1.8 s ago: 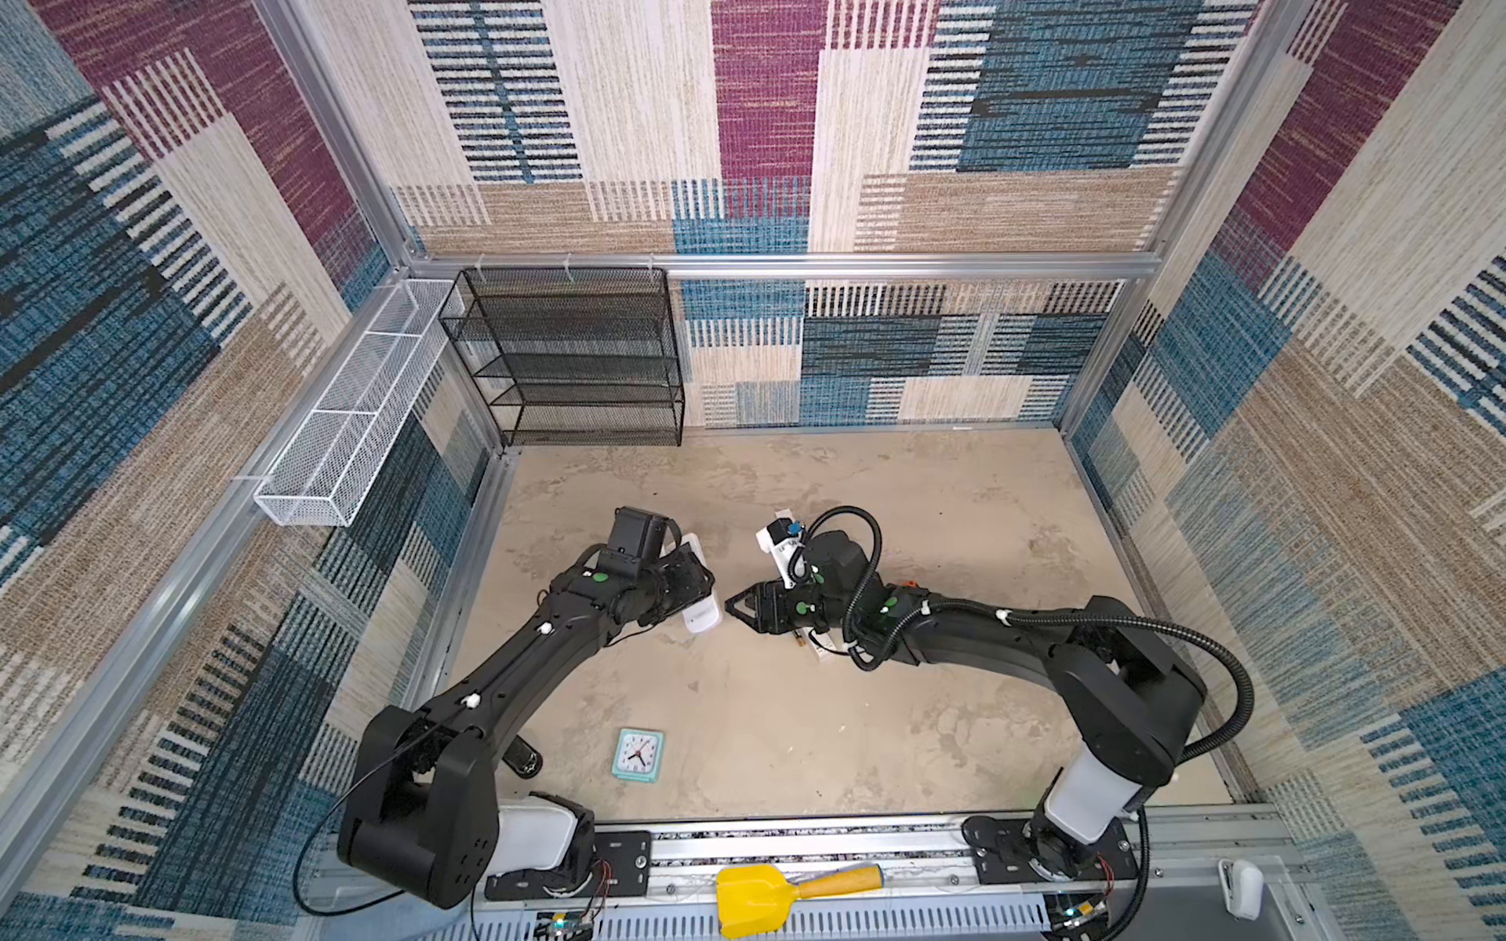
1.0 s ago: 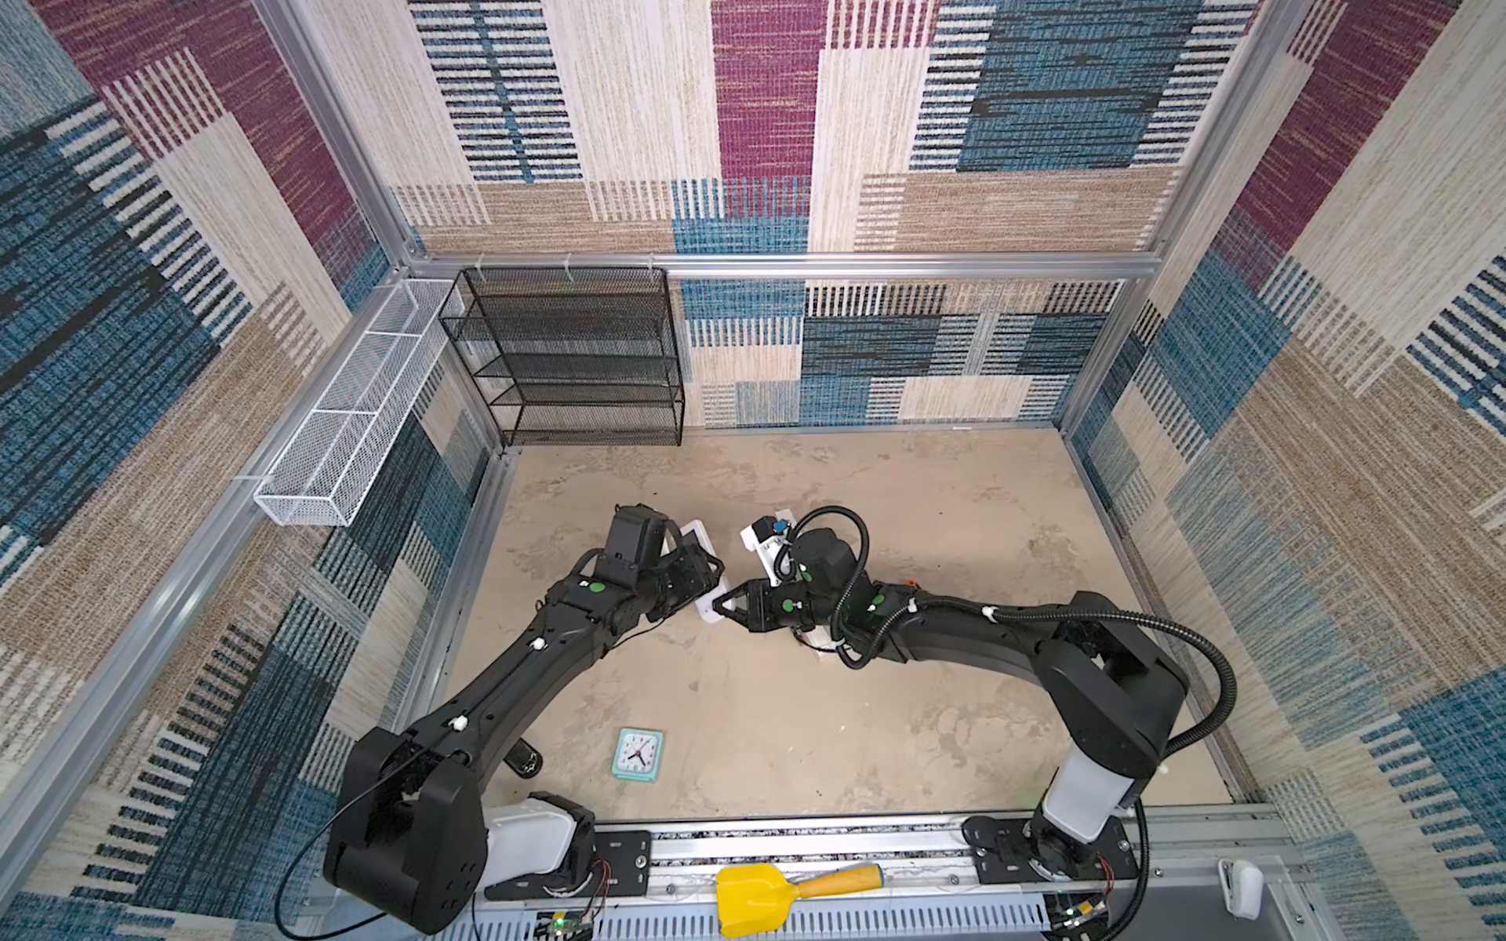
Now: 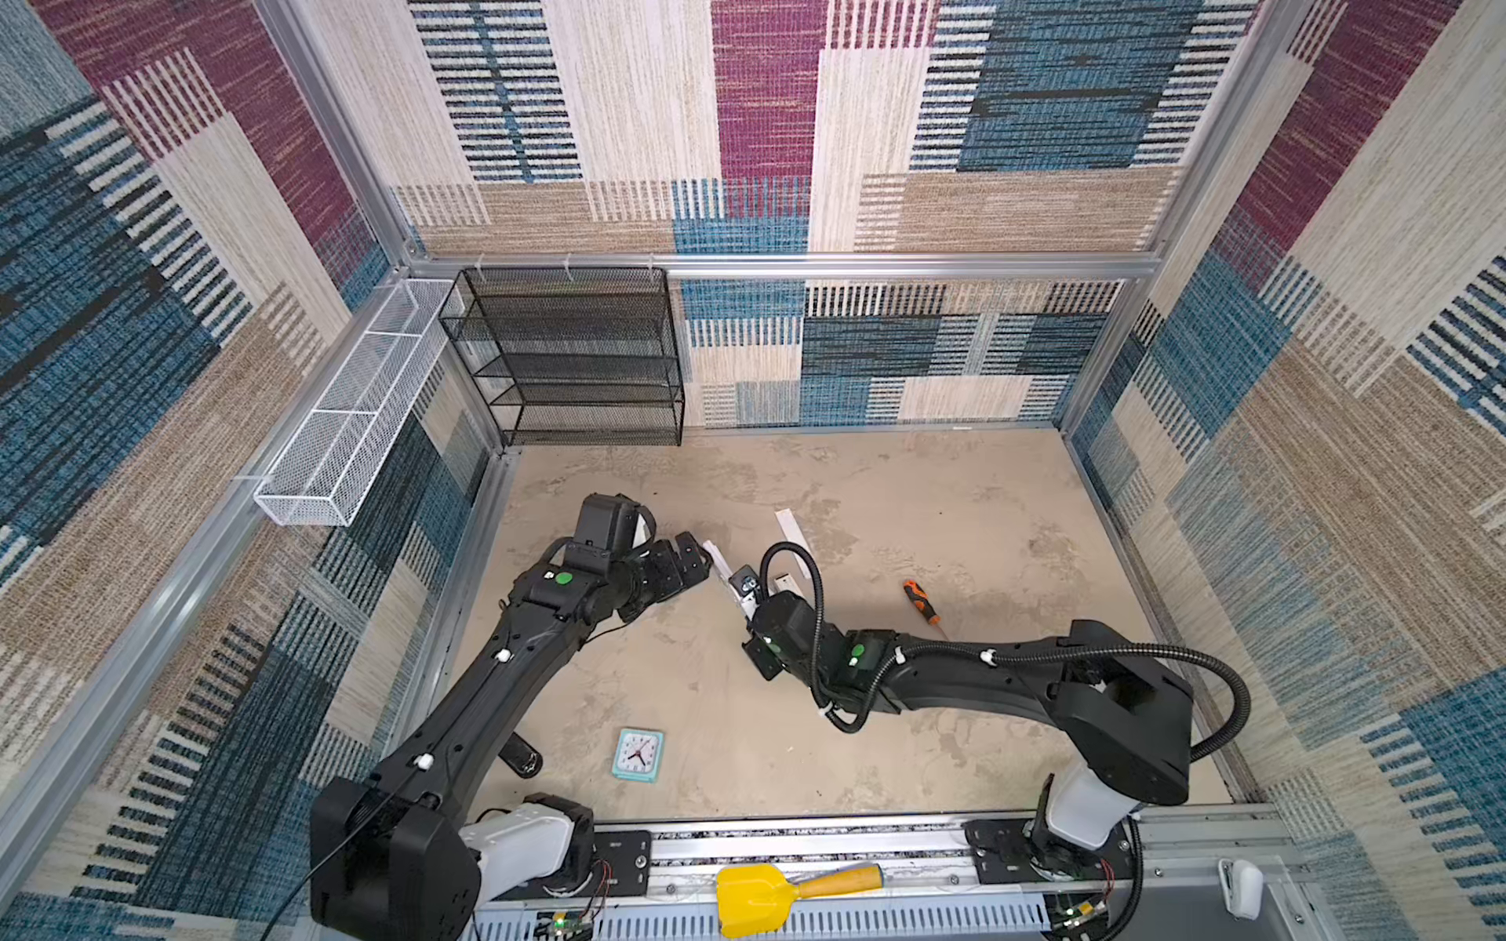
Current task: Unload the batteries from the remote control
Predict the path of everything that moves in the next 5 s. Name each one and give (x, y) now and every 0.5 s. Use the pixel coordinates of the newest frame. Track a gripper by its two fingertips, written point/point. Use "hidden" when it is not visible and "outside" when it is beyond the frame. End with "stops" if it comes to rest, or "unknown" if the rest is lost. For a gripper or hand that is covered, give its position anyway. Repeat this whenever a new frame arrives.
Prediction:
white remote control: (727, 579) (734, 602) (732, 602) (742, 586) (753, 558) stops
small white battery cover: (744, 605) hidden hidden (768, 610) (781, 584) (784, 575) stops
robot's left gripper: (661, 589)/(711, 560) (703, 590)/(722, 569) (709, 585)/(715, 578) (723, 568)/(728, 562) (738, 538)/(741, 534) stops
robot's right gripper: (749, 619)/(758, 611) (753, 624)/(761, 615) (744, 630)/(766, 604) (781, 559)/(814, 547) (781, 563)/(803, 567) (781, 574)/(795, 580) (785, 573)/(794, 577) (777, 570)/(786, 575) (780, 574)/(788, 578) stops

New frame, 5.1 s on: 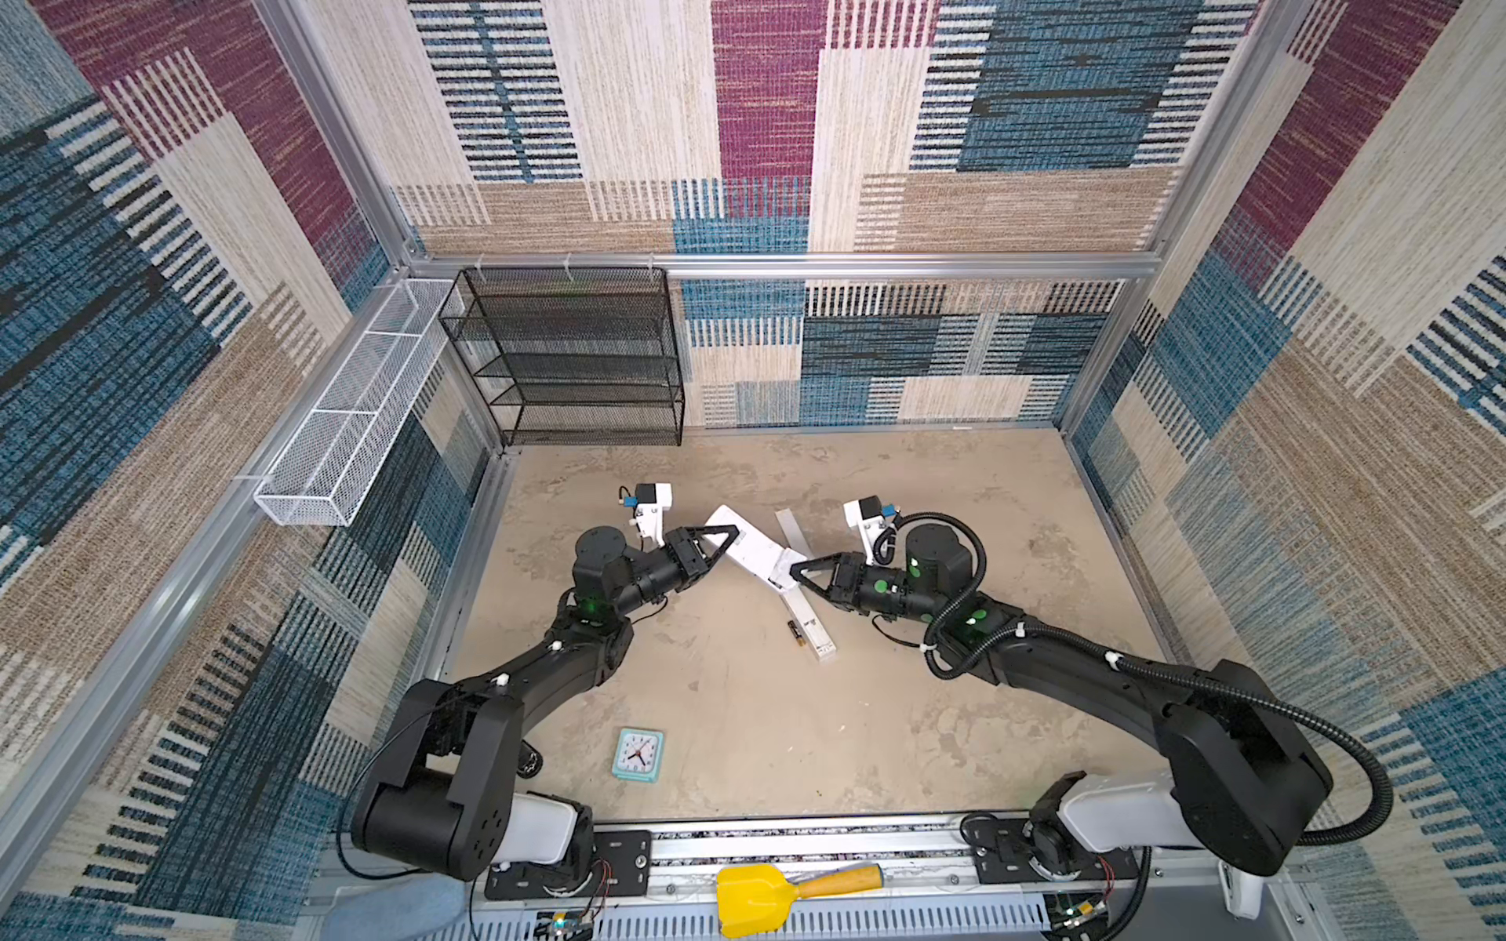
white remote control: (751, 548) (751, 558) (749, 584) (748, 621) stops
small white battery cover: (788, 569) (798, 540) hidden hidden hidden (838, 541) (838, 541) (838, 541) (838, 541) (838, 541) hidden
orange-handled screwdriver: hidden hidden (932, 619) (932, 619) (932, 619) (932, 619) (932, 619) (930, 617) (912, 578) (882, 554) (874, 546)
green battery: hidden hidden (772, 604) (764, 643) (759, 653) (756, 652) (755, 652) (755, 652) (755, 652) hidden (755, 652)
green battery: hidden hidden (776, 609) (767, 648) (761, 658) (758, 659) (758, 659) (758, 659) (758, 659) hidden (758, 659)
robot's left gripper: (735, 534)/(737, 531) (733, 537)/(736, 534) (731, 569)/(735, 564) (733, 604)/(738, 600) (730, 613)/(737, 606) (702, 599)/(720, 586) (692, 594)/(710, 584) (699, 605)/(716, 597) (760, 608)/(780, 610) (830, 594)/(854, 604) (859, 581)/(878, 588)
robot's right gripper: (792, 570)/(794, 572) (791, 560)/(793, 562) (805, 513)/(810, 512) (832, 544)/(836, 542) (825, 546)/(843, 535) (869, 553)/(901, 541) (907, 599)/(941, 597) (911, 602)/(925, 601) (905, 568)/(917, 568) (874, 534)/(883, 535) (865, 525)/(873, 527)

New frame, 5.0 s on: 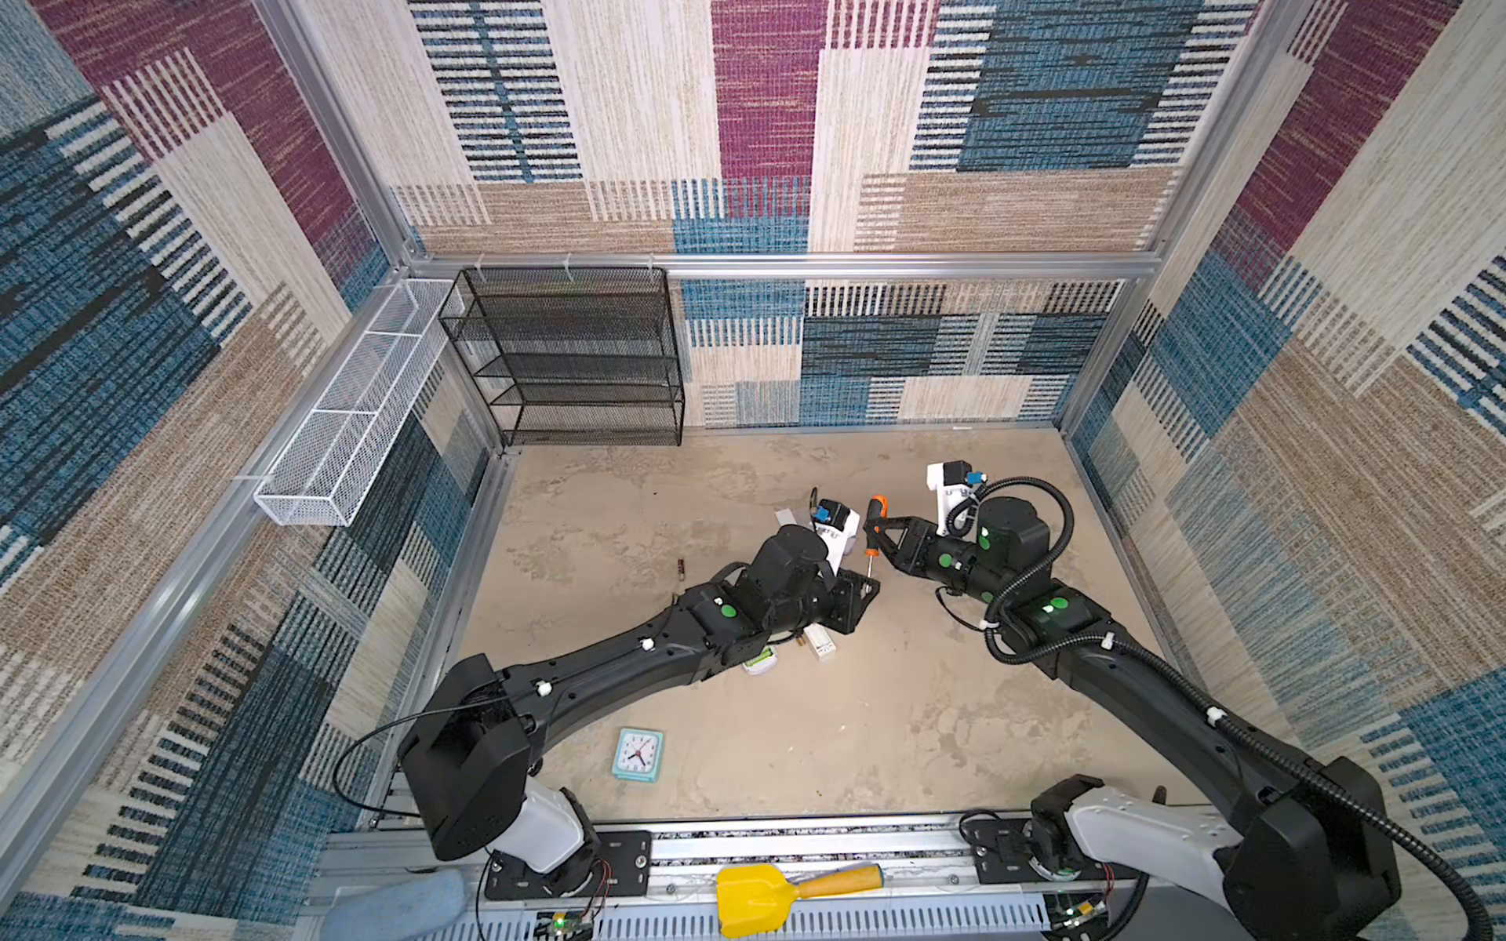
orange-handled screwdriver: (873, 546) (866, 548) (854, 546) (852, 550) (850, 553) (784, 605) (767, 609) stops
robot's left gripper: (861, 581)/(879, 587) (865, 581)/(867, 582) (850, 580)/(852, 581) (857, 587)/(858, 588) (793, 572)/(831, 600) (705, 651)/(739, 645) (719, 662)/(738, 650) (727, 659)/(741, 648) stops
robot's right gripper: (865, 525)/(873, 527) (865, 516)/(889, 522) (861, 521)/(875, 521) (860, 529)/(863, 529) (845, 530)/(854, 528) (774, 582)/(785, 576) (755, 588)/(768, 579) stops

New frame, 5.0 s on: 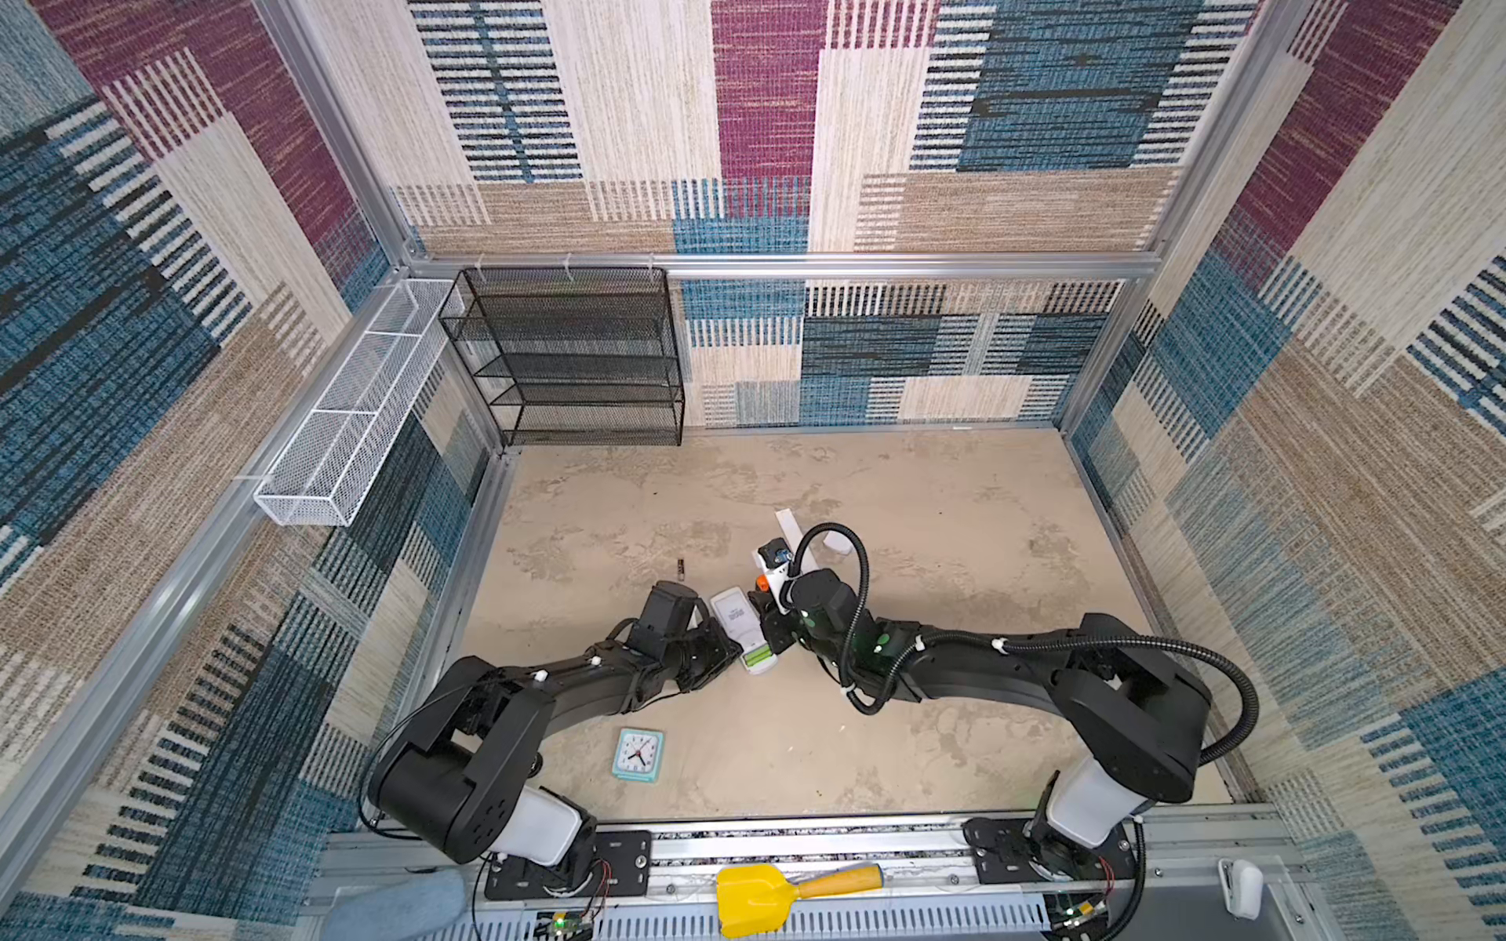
orange-handled screwdriver: (765, 616) (769, 612) (775, 613) (775, 612) (771, 610) (772, 617) (795, 631) (821, 652) (829, 665) (815, 642) (804, 597)
green battery: (755, 652) (760, 649) (762, 649) (763, 649) (767, 658) (778, 693) (798, 697) (813, 699) stops
robot's left gripper: (738, 655)/(742, 651) (742, 654)/(744, 652) (744, 652)/(745, 650) (744, 651)/(746, 650) (744, 655)/(745, 654) (743, 654)/(745, 652) (730, 673)/(734, 670) (738, 678)/(744, 675) (740, 675)/(745, 672) (740, 668)/(749, 663) (761, 574)/(770, 570)
robot's right gripper: (750, 597)/(763, 588) (757, 592)/(770, 586) (763, 594)/(777, 588) (759, 591)/(772, 585) (757, 586)/(771, 582) (759, 590)/(772, 586) (778, 610)/(792, 605) (816, 645)/(830, 640) (812, 645)/(825, 640) (799, 616)/(813, 611) (795, 581)/(809, 577)

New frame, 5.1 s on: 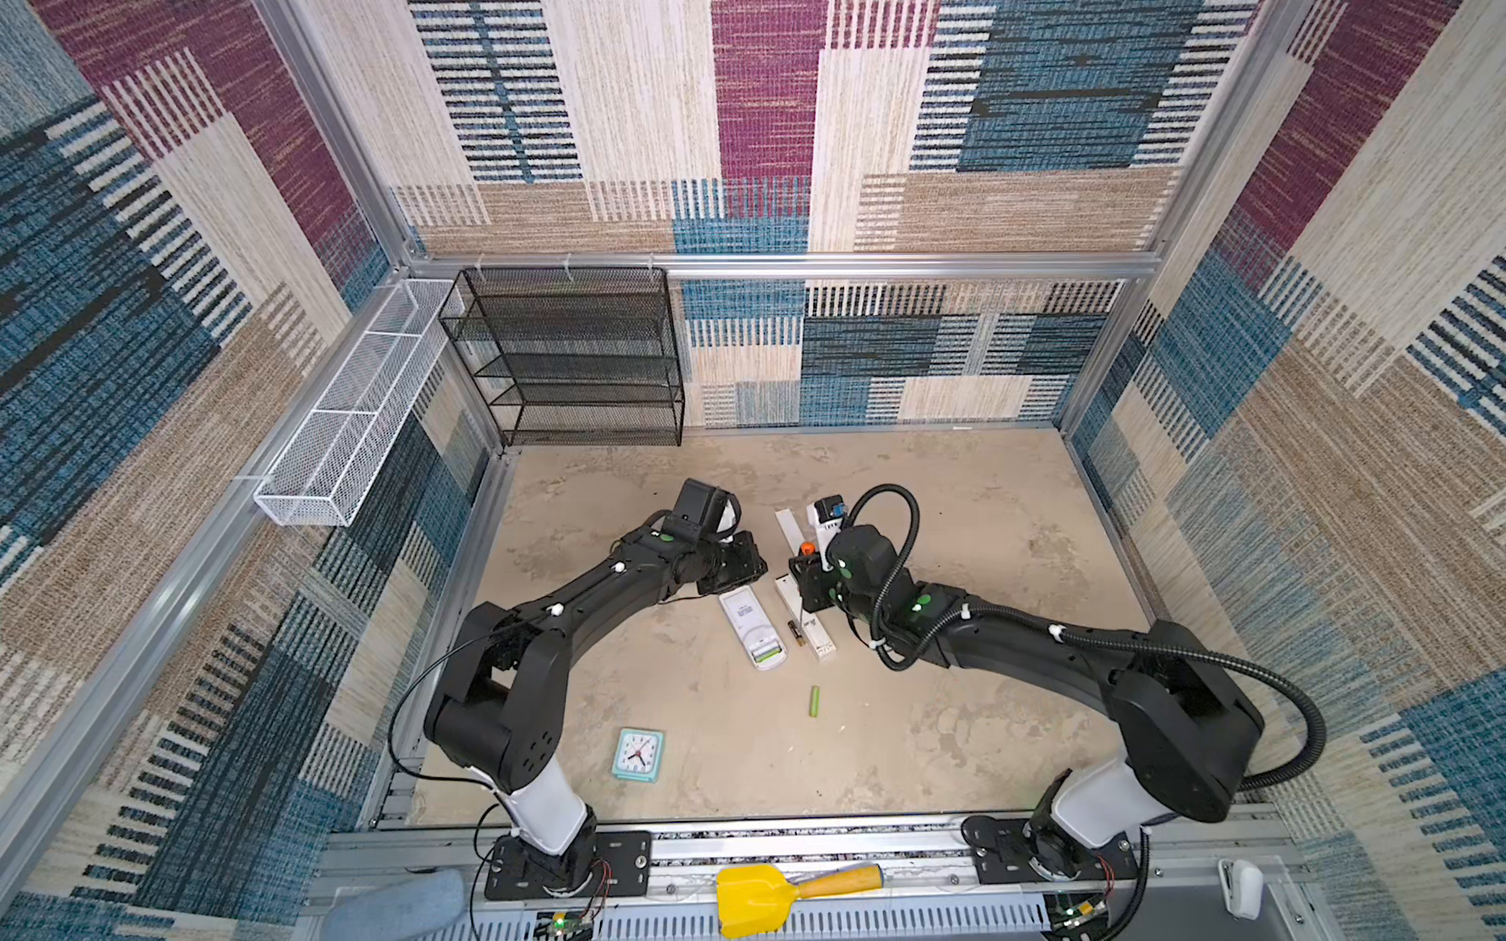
orange-handled screwdriver: (802, 588) (767, 560) (737, 566) (736, 572) (770, 561) (780, 580) (779, 594) stops
robot's left gripper: (757, 571)/(767, 568) (715, 600)/(724, 596) (699, 620)/(708, 616) (694, 624)/(703, 620) (714, 634)/(723, 630) (736, 630)/(744, 626) (743, 649)/(750, 645) (744, 659)/(750, 656) (755, 617)/(761, 614) (753, 627)/(759, 624) (747, 630)/(753, 627)
robot's right gripper: (790, 562)/(804, 558) (748, 535)/(761, 530) (712, 548)/(723, 540) (704, 552)/(715, 544) (762, 546)/(776, 543) (770, 561)/(785, 559) (773, 571)/(788, 569) (791, 572)/(805, 573) stops

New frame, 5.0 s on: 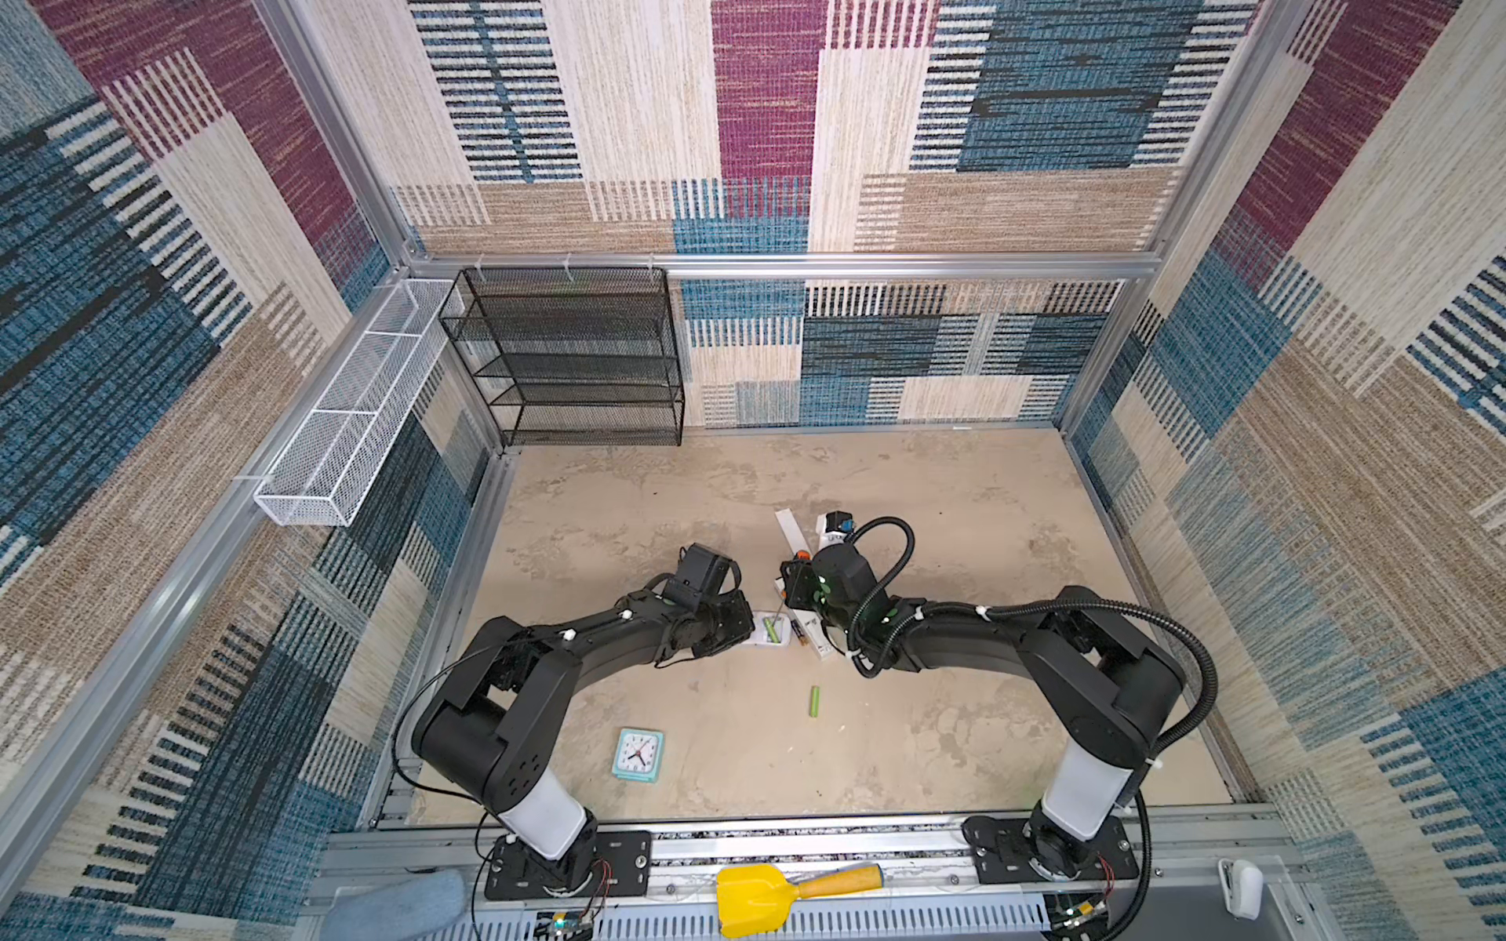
orange-handled screwdriver: (788, 595) (786, 596) (786, 598) (789, 606) (803, 616) (801, 599) (785, 580) (782, 589) (785, 595) (807, 585) (850, 550)
green battery: (774, 630) (767, 633) (768, 636) (772, 638) (774, 638) (774, 638) (775, 641) (776, 644) (789, 651) (808, 659) (809, 659)
robot's left gripper: (747, 630)/(753, 627) (744, 627)/(750, 624) (757, 672)/(758, 672) (766, 662)/(767, 661) (767, 659)/(768, 658) (765, 659)/(766, 658) (765, 660)/(766, 660) (765, 660)/(766, 660) (765, 659)/(766, 659) (764, 654)/(765, 653) (740, 616)/(748, 612)
robot's right gripper: (784, 565)/(797, 568) (782, 567)/(794, 569) (780, 574)/(793, 576) (782, 578)/(794, 579) (803, 604)/(815, 606) (798, 560)/(811, 562) (779, 555)/(792, 555) (773, 565)/(785, 565) (778, 573)/(790, 572) (781, 561)/(793, 561) (852, 524)/(866, 526)

